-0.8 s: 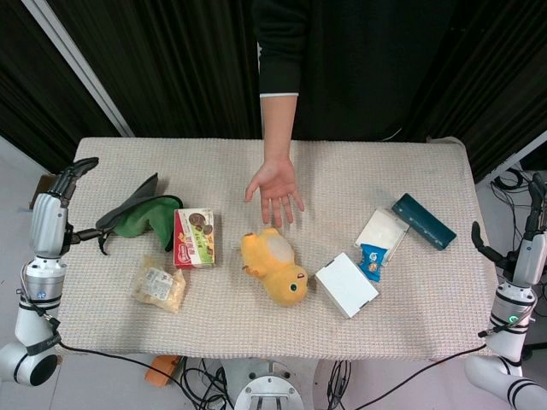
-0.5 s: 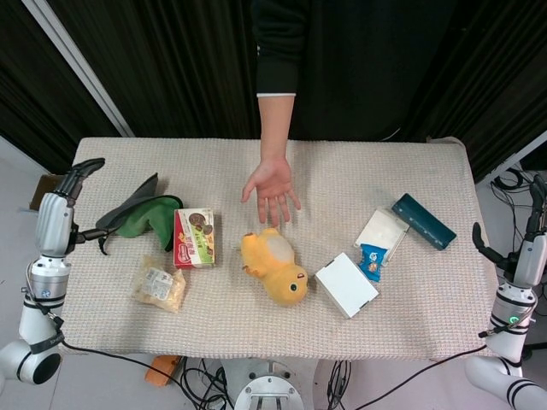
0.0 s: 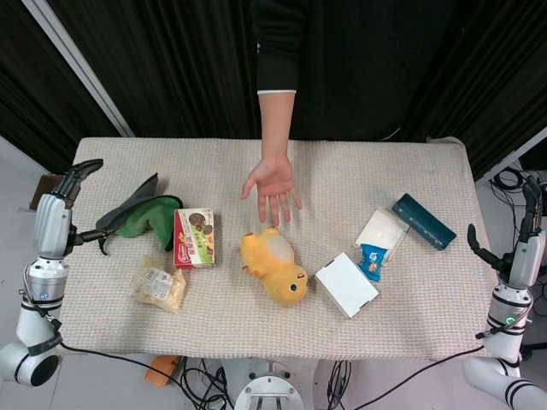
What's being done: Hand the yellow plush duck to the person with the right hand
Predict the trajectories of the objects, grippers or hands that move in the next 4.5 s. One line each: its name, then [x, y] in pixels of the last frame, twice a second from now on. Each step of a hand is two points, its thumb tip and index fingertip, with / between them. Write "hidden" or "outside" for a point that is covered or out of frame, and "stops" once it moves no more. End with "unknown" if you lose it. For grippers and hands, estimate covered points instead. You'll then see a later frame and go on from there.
yellow plush duck: [274, 266] [274, 266] [274, 266] [274, 266] [274, 266] [277, 263] [289, 233] [303, 187] [304, 175] [305, 179]
left robot hand: [107, 233]/[103, 161] [127, 227]/[114, 174] [104, 258]/[100, 212] [102, 261]/[96, 215] [100, 260]/[94, 214] stops
right robot hand: [471, 225]/[526, 181] [436, 239]/[464, 192] [351, 296]/[332, 251] [303, 306]/[278, 267] [297, 303]/[277, 273] [295, 298]/[279, 273] [307, 274]/[293, 248] [320, 233]/[308, 205] [314, 218]/[305, 190] [315, 220]/[308, 192]
person's hand: [242, 198]/[262, 222] [242, 199]/[265, 225] [240, 195]/[266, 223] [241, 192]/[265, 221] [241, 192]/[265, 220] [242, 192]/[266, 220] [244, 193]/[268, 221] [249, 197]/[273, 225] [275, 192]/[296, 221] [284, 193]/[292, 223]

